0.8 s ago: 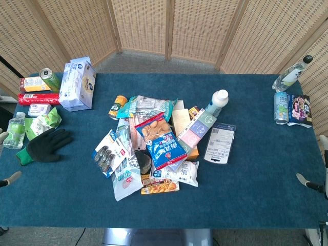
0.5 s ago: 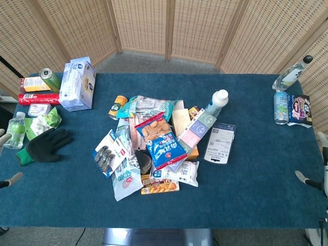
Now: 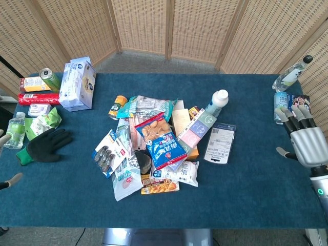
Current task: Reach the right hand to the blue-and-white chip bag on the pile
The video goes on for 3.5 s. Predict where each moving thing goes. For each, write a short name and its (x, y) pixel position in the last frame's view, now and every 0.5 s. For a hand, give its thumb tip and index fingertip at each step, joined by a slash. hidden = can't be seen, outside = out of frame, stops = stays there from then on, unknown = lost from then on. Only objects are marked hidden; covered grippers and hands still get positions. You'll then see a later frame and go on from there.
right robot hand: (277, 148)/(276, 109) (244, 145)/(247, 105) (210, 147)/(218, 107) (178, 157)/(185, 117) (166, 157)/(172, 118) (158, 156)/(164, 118) (159, 152)/(166, 125) (161, 146)/(168, 135)

